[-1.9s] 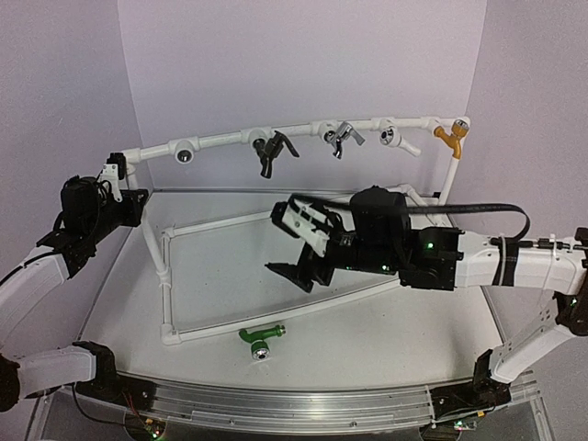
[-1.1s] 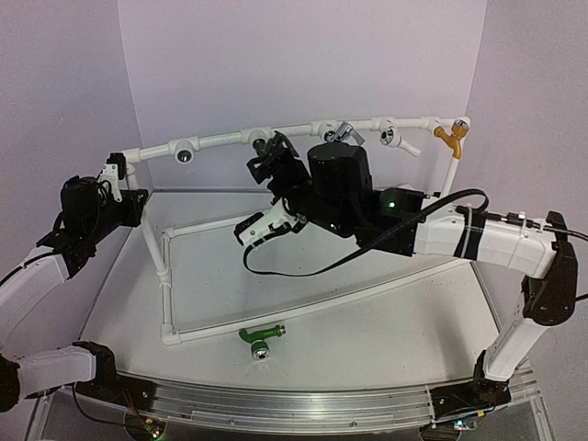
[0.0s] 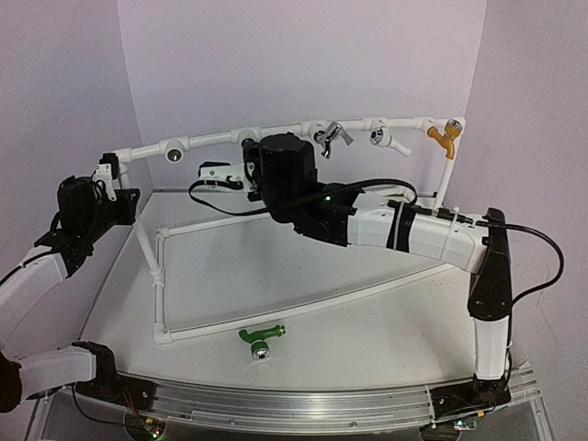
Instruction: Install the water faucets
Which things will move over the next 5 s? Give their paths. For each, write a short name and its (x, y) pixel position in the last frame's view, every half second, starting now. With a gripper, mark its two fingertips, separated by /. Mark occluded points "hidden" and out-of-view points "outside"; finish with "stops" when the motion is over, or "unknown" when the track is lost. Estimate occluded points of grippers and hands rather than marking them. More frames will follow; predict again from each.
white PVC pipe frame: (288, 218) (290, 217) (302, 220) (300, 220) (300, 219) (300, 219) (294, 217) stops
dark metal lever faucet: (259, 154) (259, 159) (271, 165) (268, 167) (268, 167) (267, 166) (259, 157) (262, 151) stops
chrome faucet: (330, 137) (334, 135) (348, 140) (341, 149) (341, 150) (340, 150) (332, 147) stops
left gripper: (130, 190)/(141, 192) (131, 190)/(142, 192) (144, 192)/(155, 194) (142, 192)/(153, 194) (142, 192)/(153, 194) (142, 192)/(153, 194) (136, 190)/(147, 192) stops
right gripper: (255, 149)/(255, 162) (263, 155)/(251, 160) (286, 153)/(265, 158) (292, 151)/(275, 186) (266, 165)/(281, 214) (260, 154)/(267, 170) (260, 154)/(257, 165) (265, 152)/(254, 155) (267, 151)/(257, 160) (263, 148)/(262, 182) (260, 145)/(267, 203)

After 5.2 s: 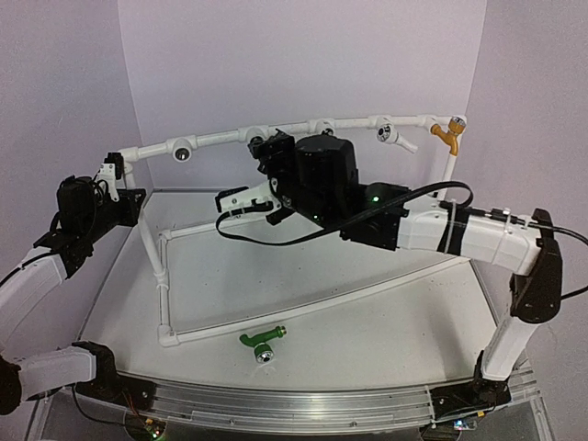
dark metal lever faucet: (266, 150) (266, 150) (256, 152) (263, 159) (259, 165) (259, 165) (259, 165) (259, 165) (256, 159) (254, 154) (259, 152)
right gripper: (259, 144)/(269, 210) (258, 148)/(264, 164) (253, 148)/(252, 162) (265, 154)/(253, 156) (268, 155)/(247, 162) (268, 160)/(261, 204) (262, 160)/(269, 217) (250, 151)/(261, 176) (253, 149)/(254, 166) (256, 154)/(250, 172) (257, 169)/(258, 208)

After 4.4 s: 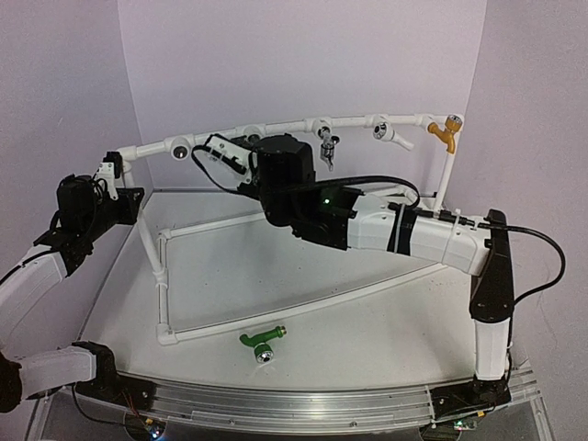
dark metal lever faucet: (253, 154) (258, 152) (263, 150) (267, 148) (268, 148) (268, 150) (261, 158) (256, 164) stops
right gripper: (255, 150)/(248, 163) (257, 165)/(256, 199) (259, 180)/(264, 234) (259, 187)/(270, 254) (253, 152)/(266, 182) (260, 144)/(263, 159) (260, 152)/(254, 161) (267, 157)/(244, 162) (271, 162)/(251, 190) (261, 167)/(275, 227) (250, 151)/(259, 173)

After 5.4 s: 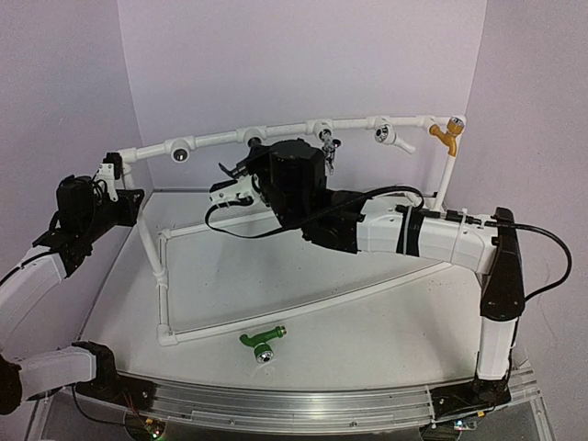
green faucet: (263, 343) (263, 343) (263, 343) (263, 343) (263, 343) (262, 342) (257, 333) (248, 316) (240, 301) (235, 267) (233, 239)
left gripper: (134, 190)/(145, 192) (134, 189)/(145, 191) (136, 190)/(147, 192) (136, 189)/(148, 191) (136, 187)/(153, 192) (135, 189)/(159, 198) (157, 208)/(173, 220) (220, 252)/(209, 266) (243, 270)/(233, 281) (233, 237)/(230, 244) (224, 210)/(226, 216)
right gripper: (252, 154)/(256, 169) (260, 157)/(250, 166) (272, 172)/(248, 180) (277, 226)/(246, 244) (271, 314)/(249, 318) (269, 344)/(246, 343) (265, 334)/(257, 344) (259, 311)/(257, 331) (258, 305)/(253, 322) (265, 302)/(253, 311) (250, 264)/(236, 273)

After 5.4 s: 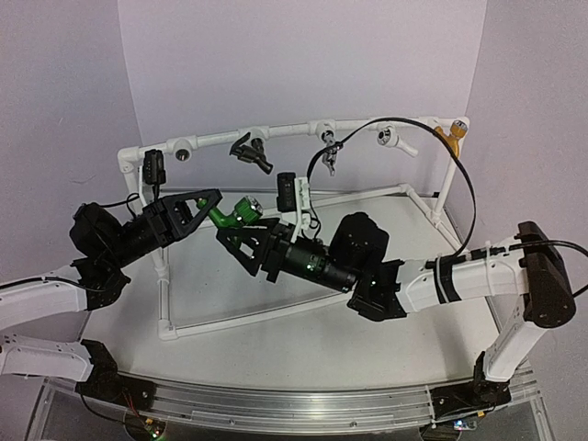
white PVC pipe frame: (294, 217) (294, 217) (294, 217) (294, 217) (294, 216) (294, 215) (301, 218) (306, 220) stops
dark metal lever faucet: (251, 152) (251, 152) (251, 152) (251, 152) (251, 152) (250, 152) (261, 154) (268, 155) stops
chrome faucet: (330, 152) (330, 152) (330, 152) (330, 152) (330, 152) (330, 152) (339, 154) (346, 155) stops
green faucet: (233, 219) (239, 216) (245, 213) (266, 210) (242, 207) (204, 196) (192, 192) (185, 198) (195, 188) (195, 177) (193, 172)
left gripper: (217, 190)/(221, 197) (210, 191)/(214, 197) (202, 192)/(207, 197) (136, 195)/(156, 204) (122, 188)/(144, 193) (137, 188)/(162, 191) (146, 194)/(164, 196) (153, 199)/(165, 201) stops
right gripper: (231, 223)/(217, 234) (234, 219)/(223, 227) (237, 214)/(230, 220) (267, 210)/(259, 218) (247, 203)/(240, 215) (214, 187)/(213, 202) (201, 179)/(200, 194) (194, 184)/(193, 198) (205, 175)/(204, 189) (206, 164)/(204, 179) (206, 160)/(204, 174)

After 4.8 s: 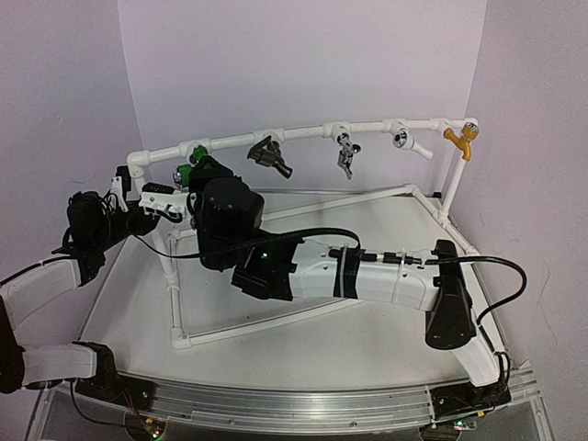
green faucet: (194, 171) (193, 173) (192, 175) (190, 174) (189, 172) (187, 170) (188, 169) (193, 168) (199, 167) (206, 167) (212, 166)
right gripper: (207, 158)/(204, 173) (205, 162)/(203, 176) (204, 165)/(202, 180) (201, 165)/(198, 178) (201, 165)/(195, 178) (201, 167)/(192, 177) (202, 168)/(191, 177) (205, 168)/(193, 176) (207, 170)/(195, 173) (209, 171)/(196, 170) (211, 172)/(197, 168)

